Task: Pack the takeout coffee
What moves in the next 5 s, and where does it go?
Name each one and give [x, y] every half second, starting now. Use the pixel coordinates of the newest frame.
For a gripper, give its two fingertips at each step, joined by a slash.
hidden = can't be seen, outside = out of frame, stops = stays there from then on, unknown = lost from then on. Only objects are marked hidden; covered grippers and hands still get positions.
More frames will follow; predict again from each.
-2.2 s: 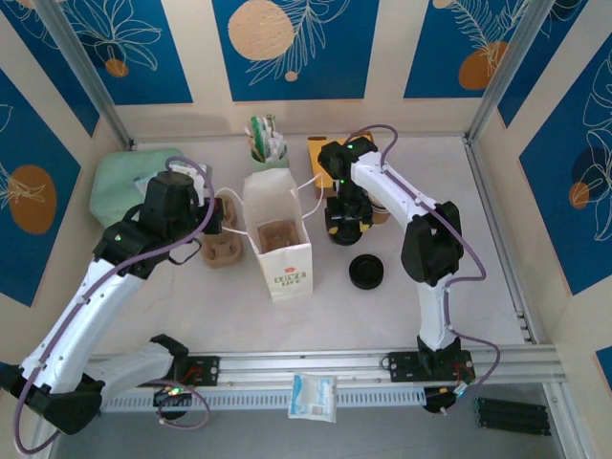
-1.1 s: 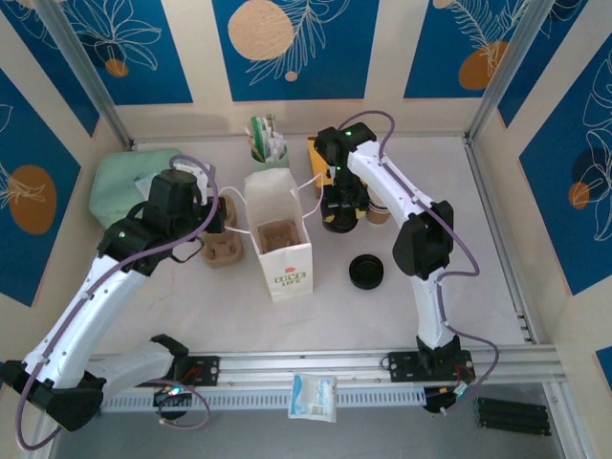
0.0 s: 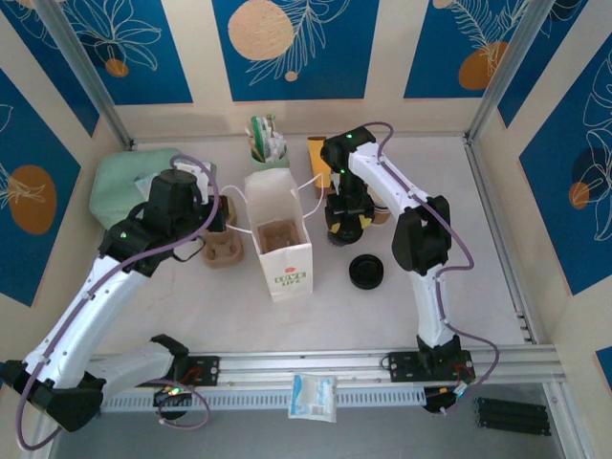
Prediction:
black plastic lid: [345, 228] [341, 223] [339, 222] [339, 222] [338, 219] [338, 218] [338, 218] [341, 214] [349, 191] [356, 168] [356, 154]
black coffee cup: [339, 228] [338, 228] [338, 228] [338, 228] [338, 228] [338, 228] [338, 227] [340, 224] [344, 199] [348, 175] [346, 159]
robot's right gripper: [340, 231]/[361, 227] [333, 229]/[356, 222] [332, 229]/[355, 222] [331, 228]/[355, 222] [329, 225]/[354, 219] [329, 224]/[354, 218] [330, 223]/[353, 218] [334, 220]/[355, 216] [342, 201]/[365, 199] [348, 166]/[372, 166] [346, 159]/[372, 159]

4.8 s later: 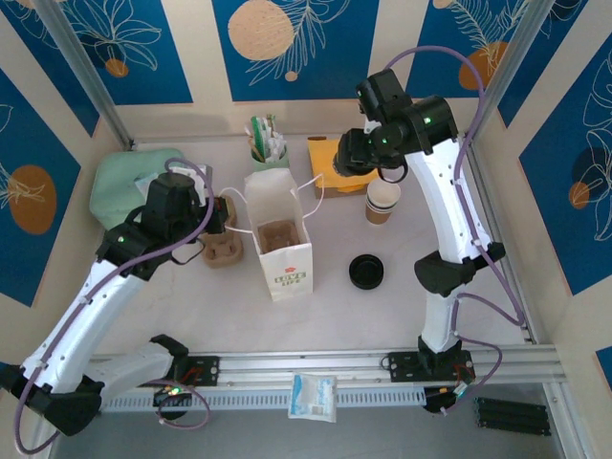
black plastic lid: [361, 153] [347, 153] [334, 151] [303, 177] [277, 202] [275, 208] [288, 205] [286, 217] [291, 227] [293, 235] [296, 241]
black coffee cup: [351, 159] [335, 157] [319, 154] [293, 181] [271, 208] [275, 215] [289, 212] [286, 224] [290, 235] [292, 242] hidden
white paper bag: [279, 235] [280, 235] [281, 235] [282, 236] [283, 236] [286, 237] [292, 236] stops
brown pulp cup carrier: [281, 247] [282, 247] [282, 247] [283, 247] [283, 248] [286, 249] [291, 249] [293, 248] [294, 248] hidden hidden
robot's left gripper: [222, 204]/[223, 204] [224, 207]/[225, 207] [224, 210]/[225, 210] [225, 211]/[226, 211] [228, 209]/[229, 209] [229, 212]/[229, 212] [236, 217]/[236, 217] [243, 217]/[243, 217] stops
robot's right gripper: [349, 157]/[375, 158] [347, 157]/[373, 158] [330, 157]/[357, 156] [286, 186]/[311, 181] [271, 210]/[296, 204] [267, 219]/[291, 212] [285, 211]/[308, 203] [282, 223]/[305, 215] [286, 232]/[308, 223] [286, 236]/[308, 227] [289, 243]/[310, 234]

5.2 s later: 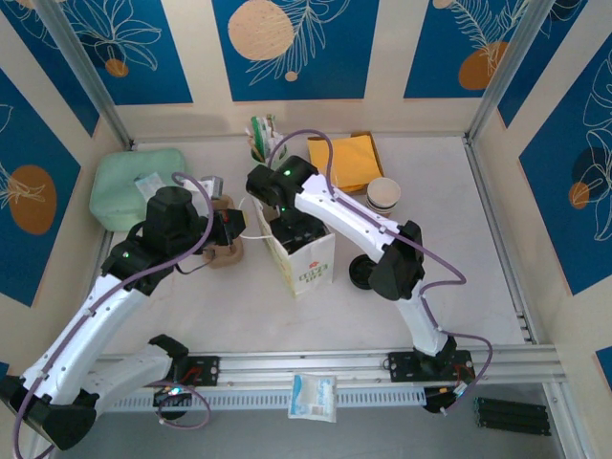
robot's right gripper: [292, 248]/[313, 239] [293, 250]/[314, 241] [294, 249]/[315, 241] [294, 249]/[315, 241] [294, 249]/[315, 241] [293, 251]/[315, 243] [297, 259]/[319, 250] stops

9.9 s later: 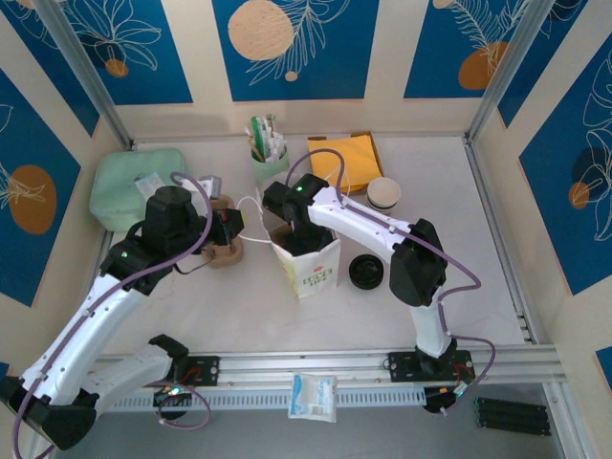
robot's right gripper: [303, 265]/[325, 257] [300, 265]/[325, 255] [298, 262]/[326, 250] [290, 256]/[321, 244] [286, 253]/[320, 240] [282, 246]/[317, 233] [279, 239]/[314, 227] [271, 231]/[302, 220] [277, 234]/[306, 223] stops

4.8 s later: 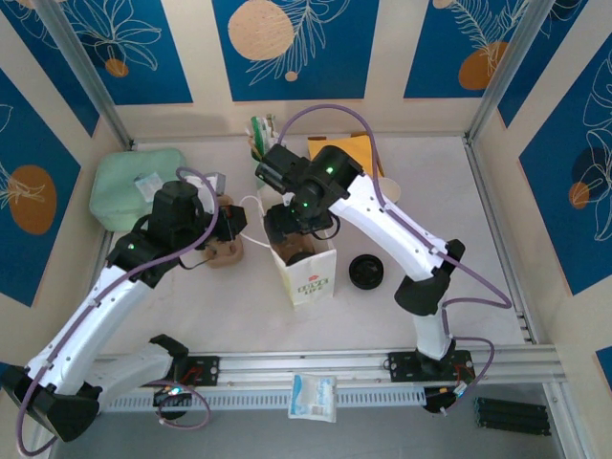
robot's left gripper: [244, 213]/[246, 213] [238, 209]/[246, 209] [229, 204]/[242, 203] [217, 183]/[243, 183] [210, 157]/[244, 154] [222, 142]/[248, 137] [231, 127]/[249, 123] [234, 128]/[247, 124] [237, 129]/[248, 125] [243, 125]/[245, 124] [241, 120]/[242, 120]
robot's right gripper: [280, 236]/[310, 226] [282, 233]/[312, 223] [284, 228]/[314, 219] [308, 181]/[338, 179] [301, 149]/[328, 153] [295, 141]/[320, 145] [288, 141]/[310, 145] [283, 150]/[306, 153] stops

